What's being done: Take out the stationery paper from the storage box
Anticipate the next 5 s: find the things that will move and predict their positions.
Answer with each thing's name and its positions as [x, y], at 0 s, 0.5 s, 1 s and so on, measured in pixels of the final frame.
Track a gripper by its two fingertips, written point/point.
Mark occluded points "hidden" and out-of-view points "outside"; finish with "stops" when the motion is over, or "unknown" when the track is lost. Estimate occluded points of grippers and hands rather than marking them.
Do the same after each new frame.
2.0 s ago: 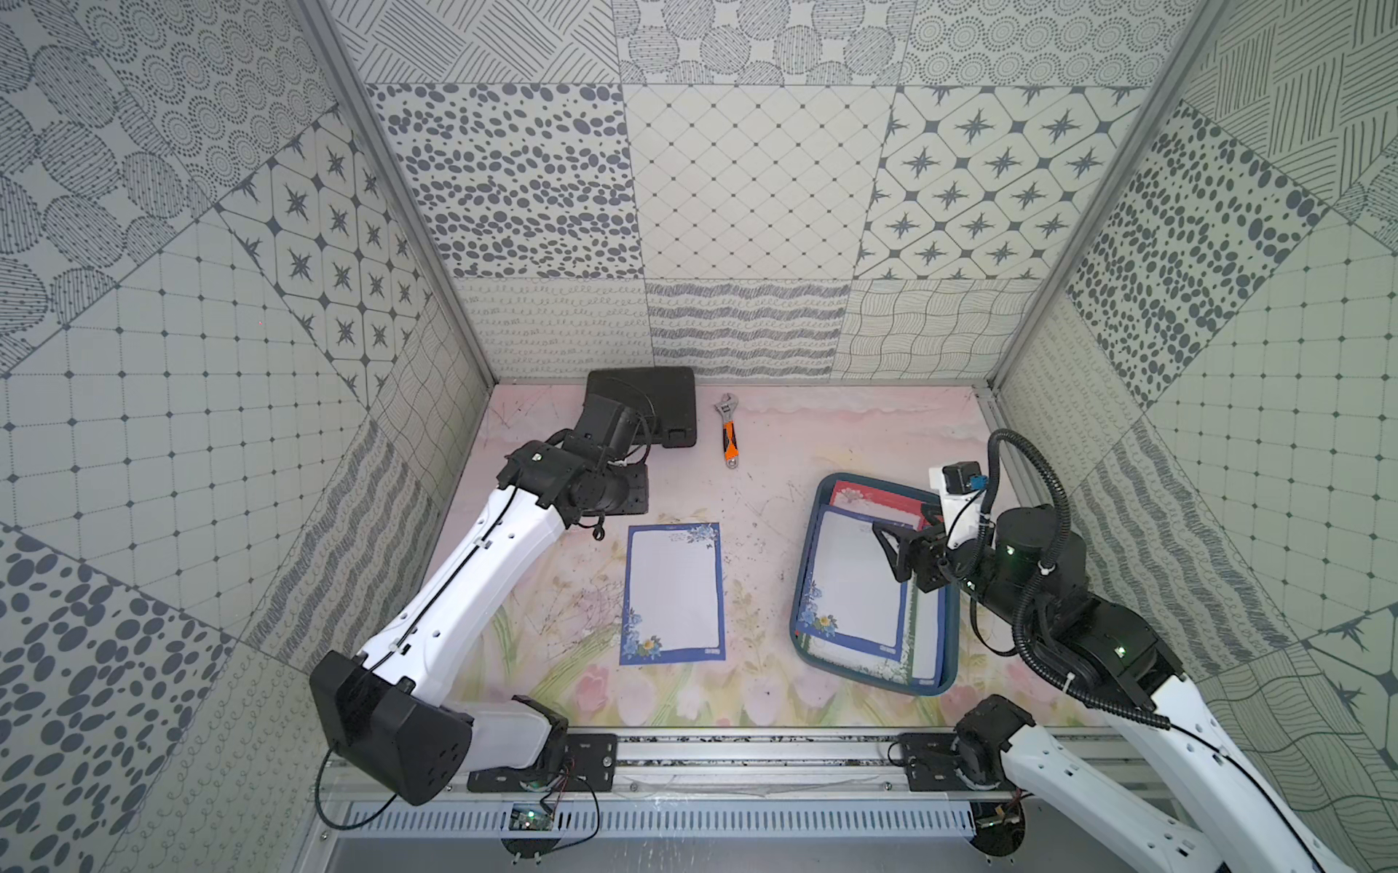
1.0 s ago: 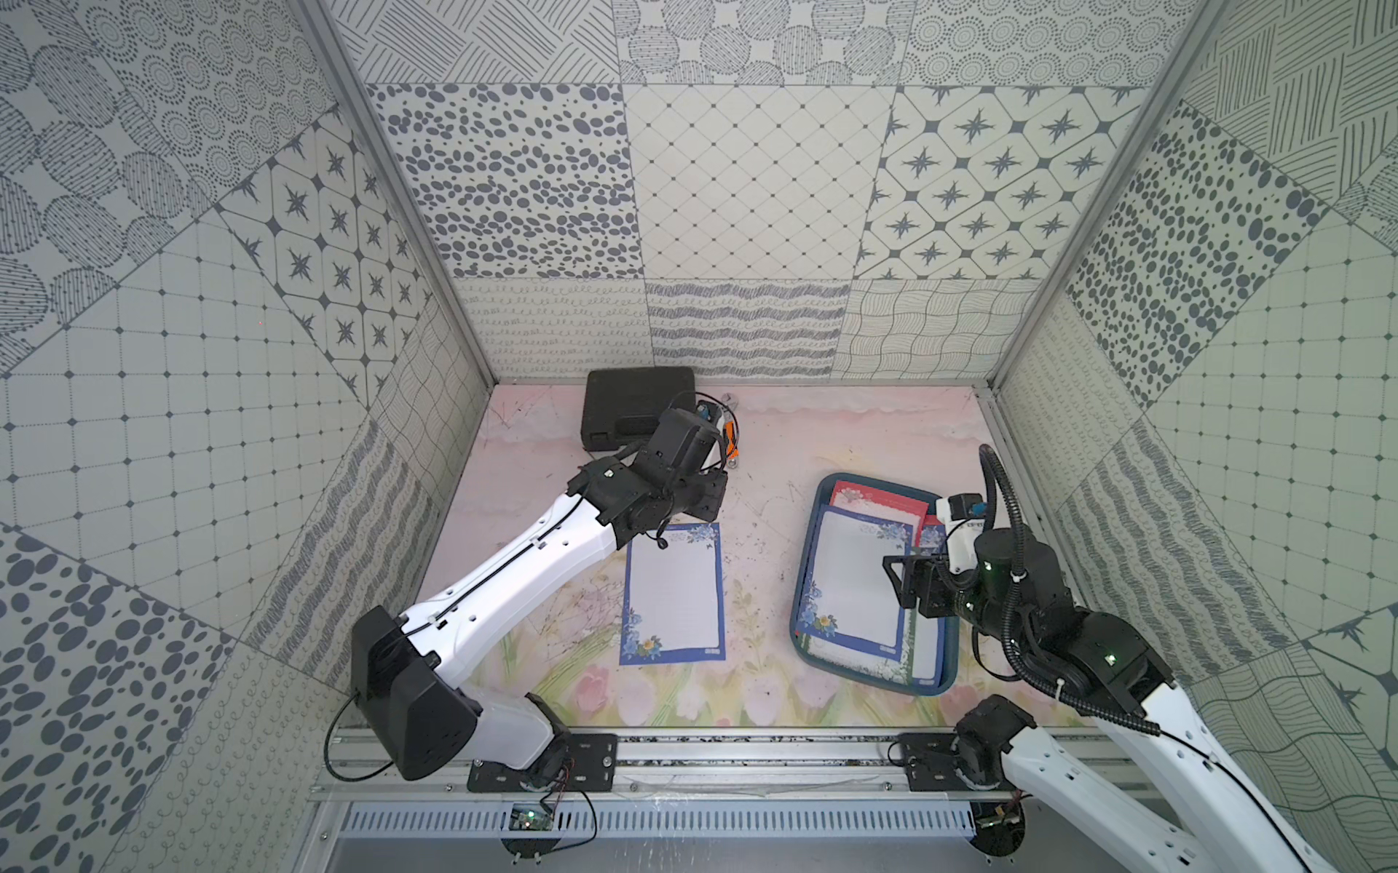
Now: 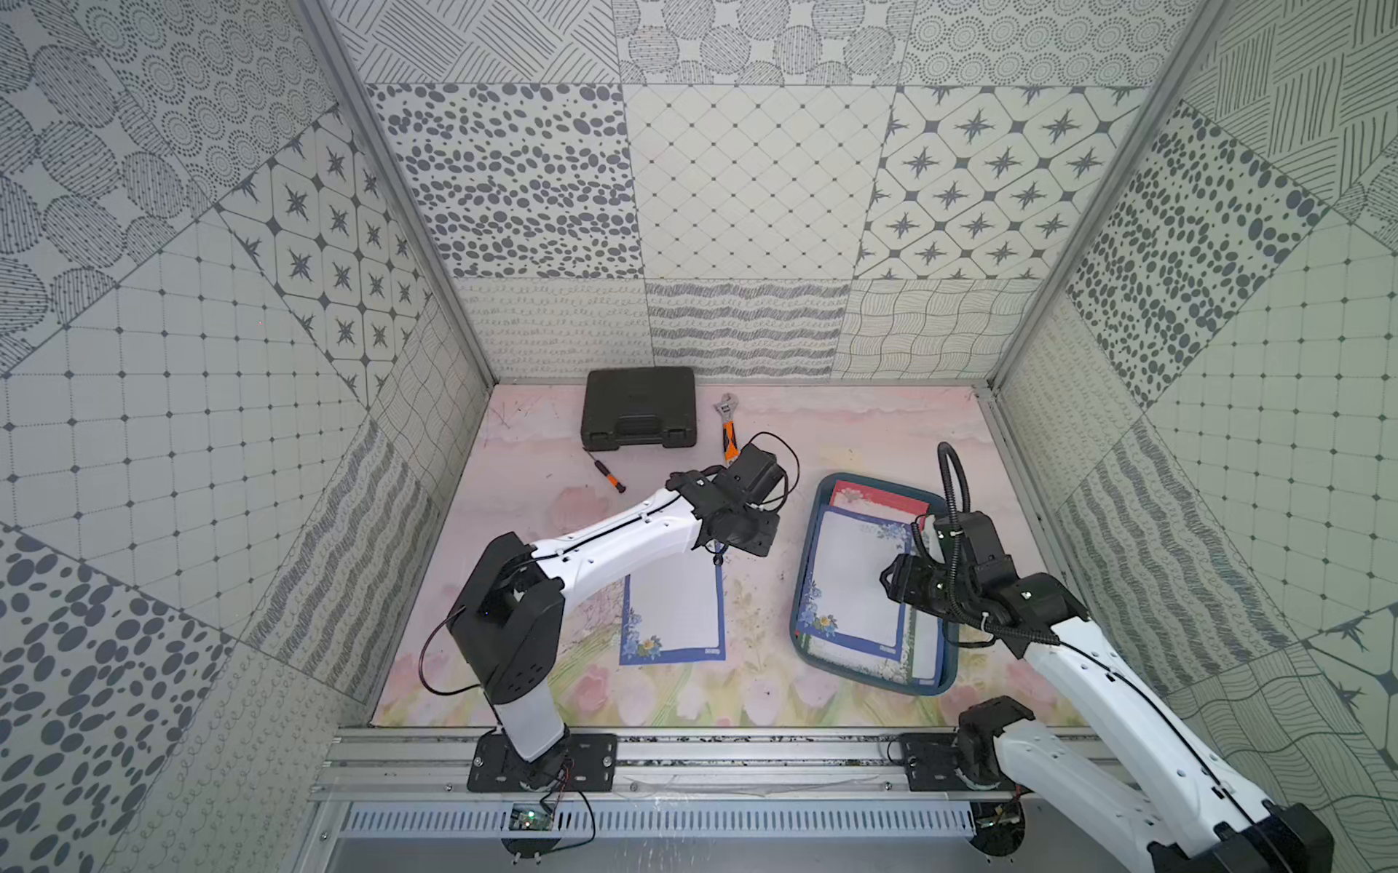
robot's left gripper: [746, 528]/[768, 536] [768, 538]/[790, 545] [778, 542]/[800, 548] [786, 545]/[801, 548] [788, 550]/[806, 552] [793, 555]/[805, 557] [798, 560]/[807, 560] stops

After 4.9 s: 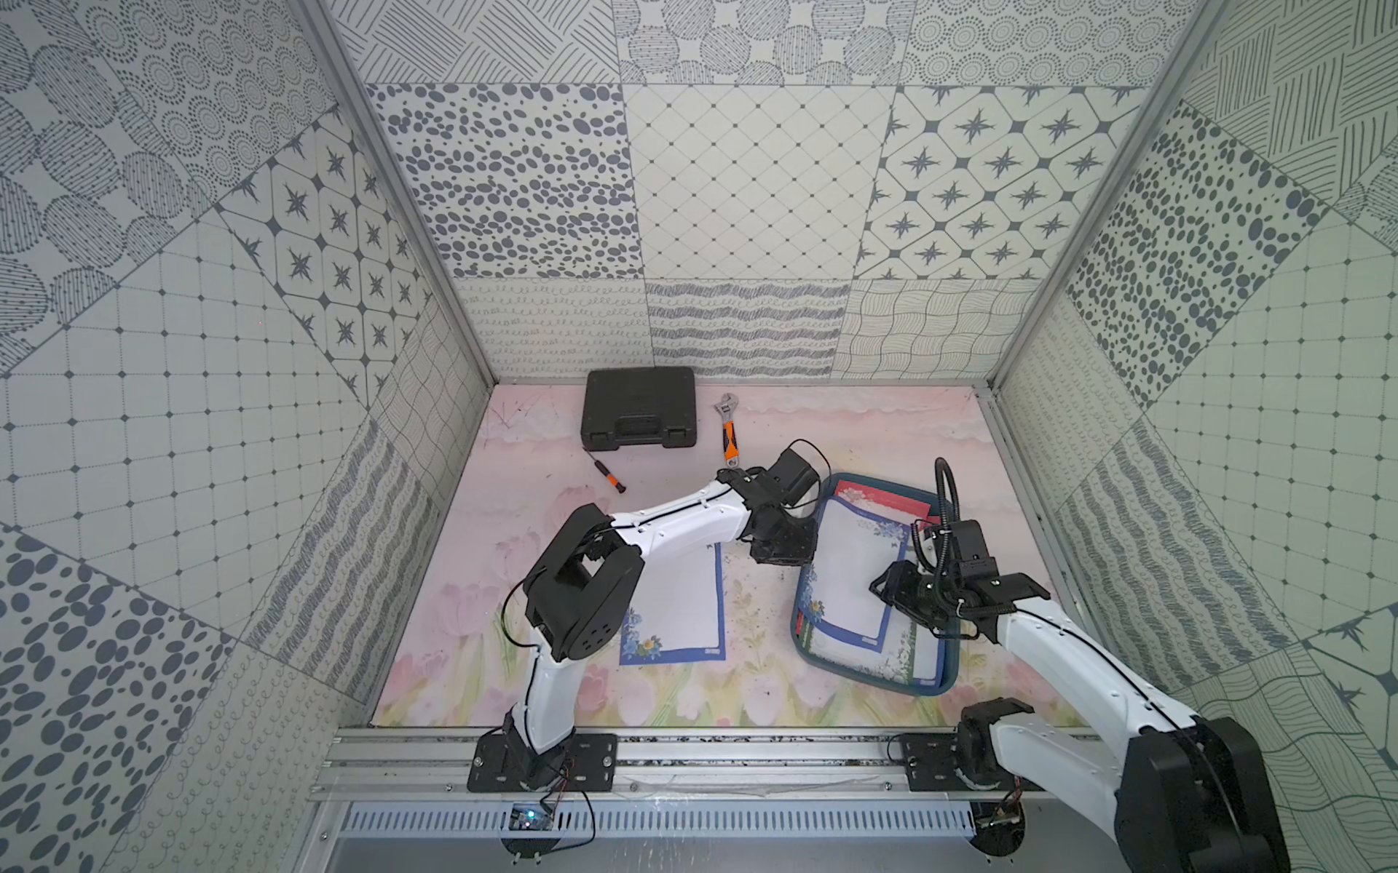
blue-bordered stationery paper: [854, 572] [854, 565] [856, 563] [859, 563] [859, 563] [860, 565] [871, 557] [884, 545] [887, 528] [866, 502] [863, 480]
robot's left gripper: [806, 562]/[810, 563] [808, 561]/[812, 561] [811, 561]/[814, 561] [814, 560]/[817, 560] [814, 560]/[817, 561] [814, 561]/[817, 561] [805, 559]/[822, 560] [806, 544]/[828, 546] [798, 511]/[821, 517] [778, 486]/[801, 501] [777, 482]/[794, 515]
robot's right gripper: [871, 586]/[893, 600] [866, 578]/[885, 593] [865, 575]/[879, 588] [863, 579]/[873, 589] [861, 579]/[871, 590] [864, 592]/[871, 600] [875, 590]/[876, 591] [888, 571]/[890, 572] [907, 540]/[908, 540] [893, 518]/[894, 515] [902, 523]/[902, 520]

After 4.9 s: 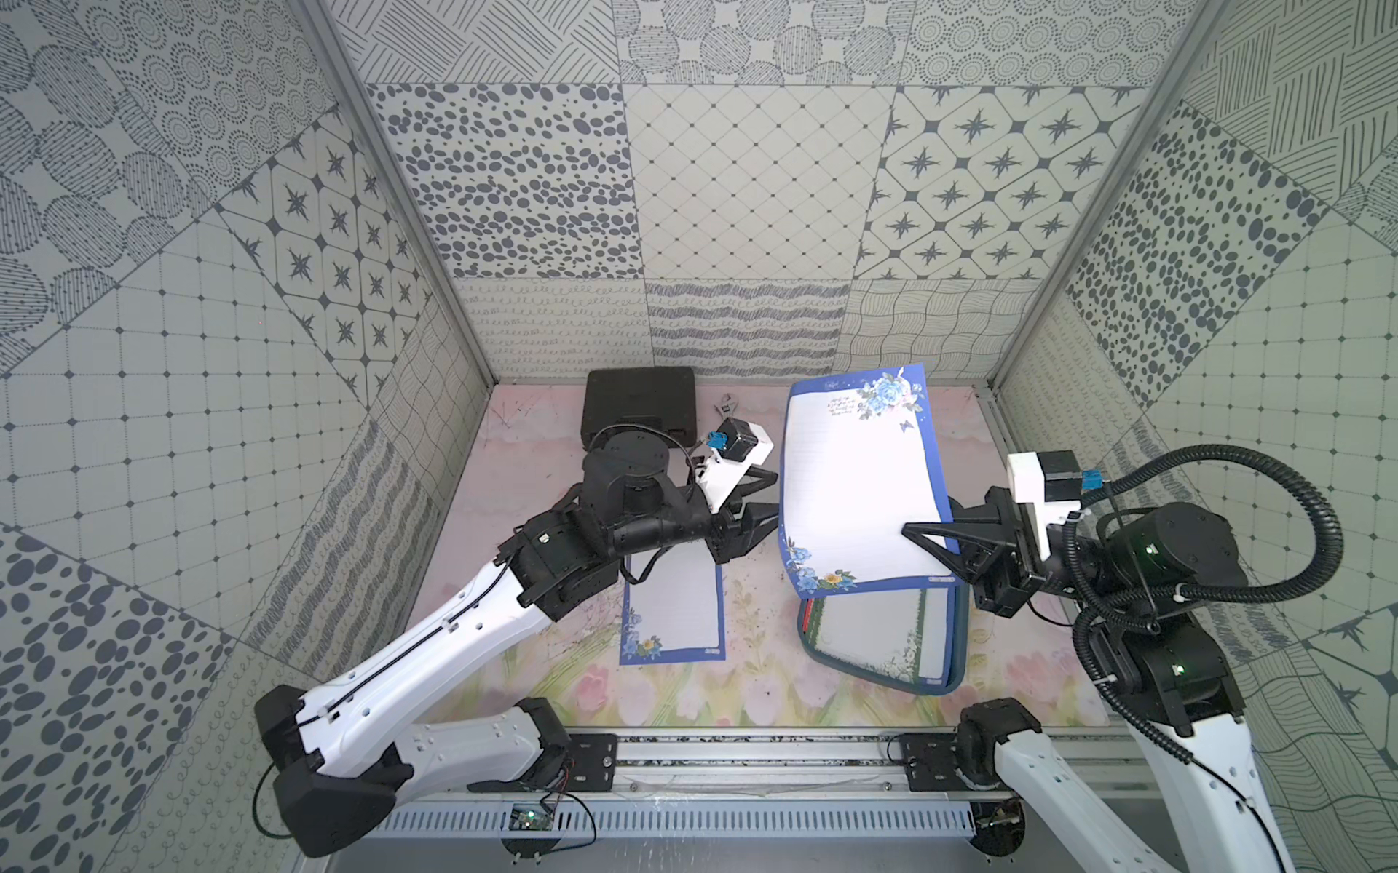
blue-bordered stationery paper: [863, 485] [863, 460] [853, 458] [843, 484] [835, 491] [796, 479] [783, 463] [774, 448] [760, 432] [734, 411] [706, 440]
robot's left gripper: [777, 478]/[796, 508] [743, 498]/[756, 542] [754, 492]/[766, 544] [766, 490]/[773, 545] [753, 505]/[755, 560] [762, 517]/[763, 528] [761, 503]/[762, 512] [750, 498]/[751, 499] [751, 462]/[751, 463] [731, 432]/[731, 433] [691, 450]/[691, 450]
robot's right gripper: [902, 524]/[901, 522] [910, 507]/[910, 505] [895, 510]/[894, 507] [908, 528]/[907, 525] [892, 520]/[891, 517] [852, 511]/[851, 508] [840, 509]/[840, 506] [833, 499]/[832, 497] [840, 529]/[841, 458] [838, 496]/[858, 435] [809, 476]/[835, 436]

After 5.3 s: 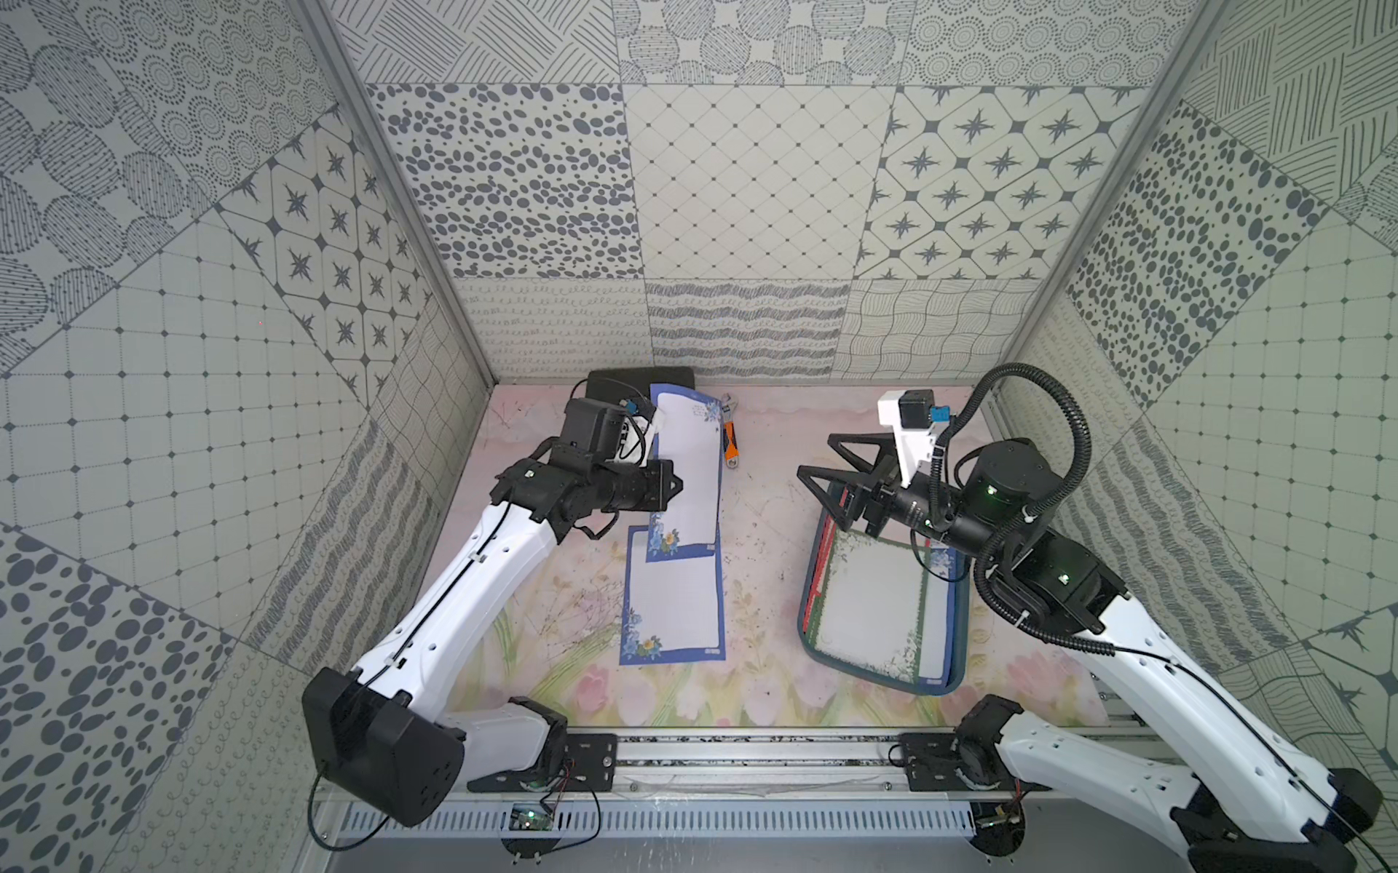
blue-bordered stationery paper: [686, 471] [667, 547] [663, 581] [666, 600] [663, 608] stops
robot's left gripper: [680, 485]/[681, 485] [661, 549]/[662, 549] [654, 593]/[654, 592] [647, 608]/[648, 607] [632, 615]/[642, 610] [606, 602]/[631, 593] [578, 553]/[606, 545] [606, 508]/[632, 506] [679, 490]/[702, 495] [753, 495]/[776, 502] [801, 518]/[819, 522]
robot's right gripper: [799, 471]/[826, 442] [796, 480]/[822, 455] [795, 484]/[822, 460] [788, 489]/[816, 467] [799, 487]/[830, 467] [808, 491]/[845, 474] [860, 486]/[905, 481] [910, 518]/[946, 526] [914, 545]/[952, 559] [921, 569]/[951, 581] [918, 583]/[944, 596]

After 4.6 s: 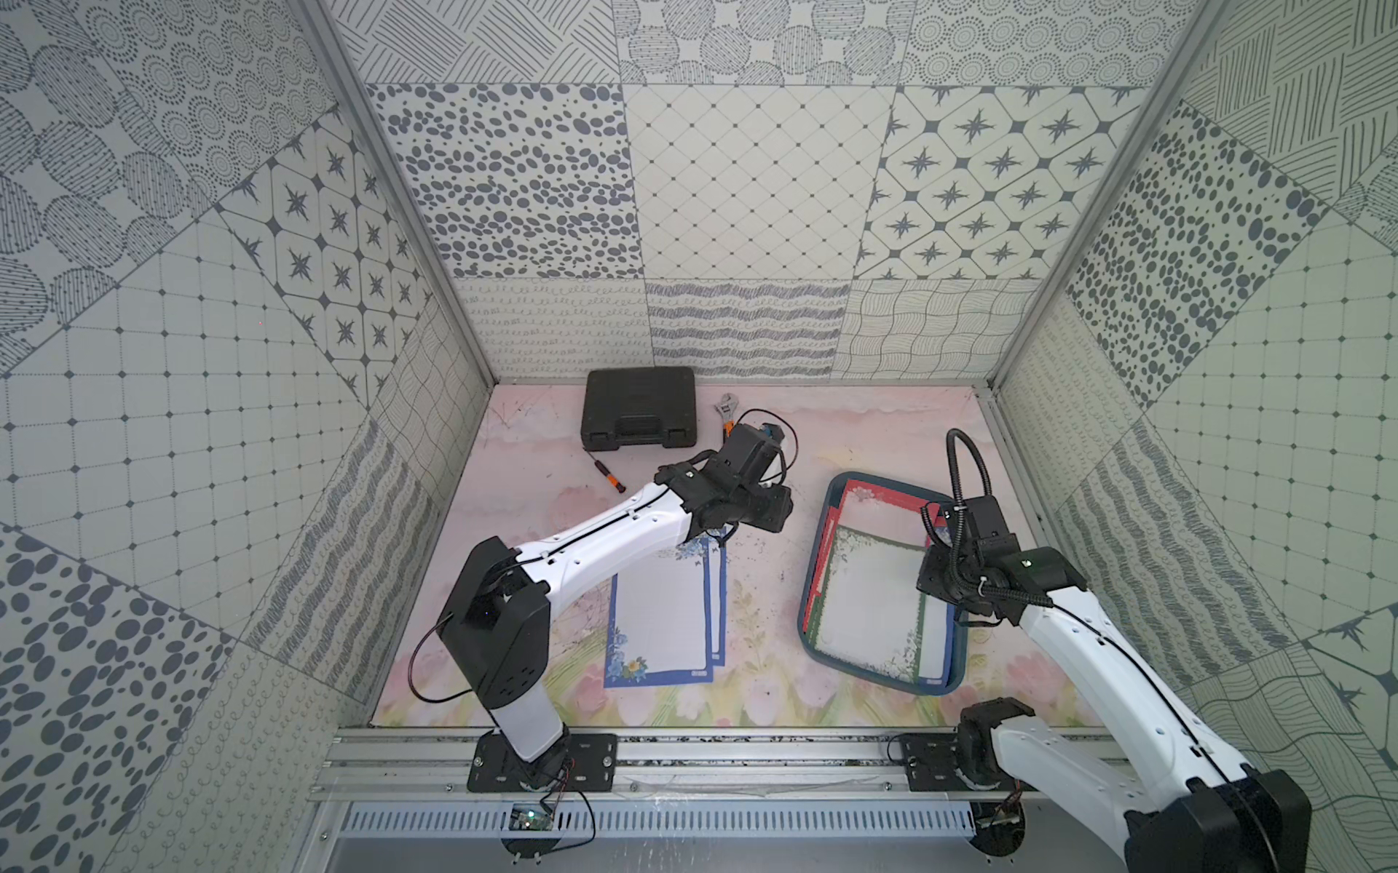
robot's left gripper: [769, 502]/[791, 508] [804, 523]/[821, 526] [806, 537]/[821, 538] [809, 548]/[821, 547] [813, 550]/[821, 550] stops
robot's right gripper: [923, 574]/[950, 585] [917, 582]/[943, 595] [912, 587]/[937, 600] [907, 588]/[931, 601] [904, 592]/[927, 605] [899, 592]/[918, 603] [893, 594]/[908, 603] [882, 585]/[896, 594] [878, 582]/[890, 592] stops

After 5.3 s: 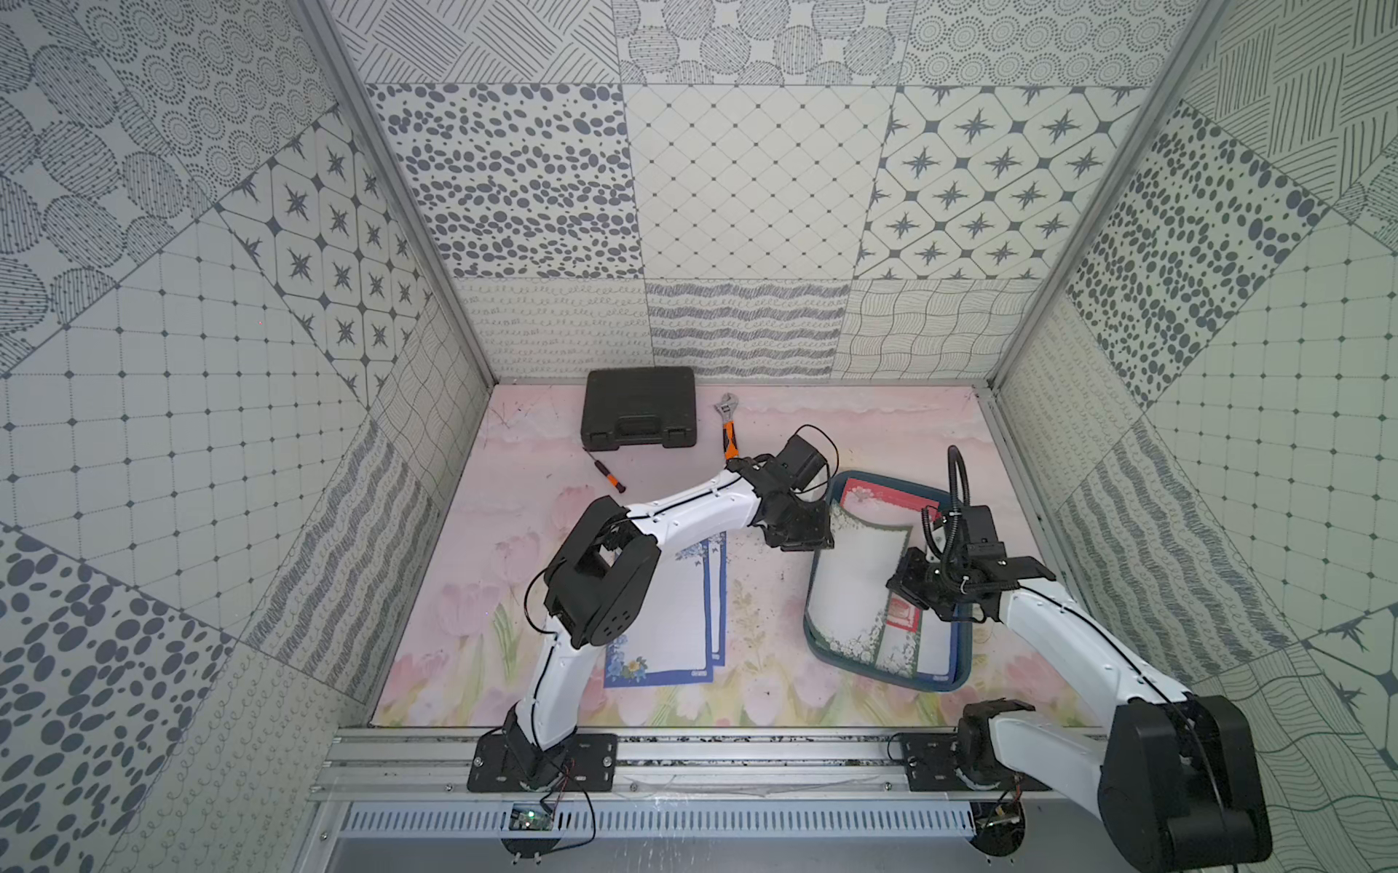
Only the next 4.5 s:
green-bordered stationery paper: [859, 589] [847, 544] [835, 498] [815, 469] [802, 454] [789, 467] [787, 459] [785, 459] [776, 479] [756, 503]
robot's left gripper: [816, 548]/[834, 547] [813, 521]/[836, 521] [767, 483]/[790, 485] [731, 459]/[753, 467] [723, 465]/[740, 481] [736, 465]/[739, 470] [739, 467]/[739, 467] [739, 465]/[739, 465] [730, 486]/[730, 486] [715, 507]/[715, 507]
robot's right gripper: [888, 583]/[889, 584] [906, 553]/[907, 554] [882, 501]/[883, 502] [849, 468]/[849, 467] [853, 469]/[853, 468] [846, 473]/[846, 472] [846, 472]/[845, 467] [838, 484]/[836, 462] [829, 482]/[829, 460] [825, 477]/[827, 454]

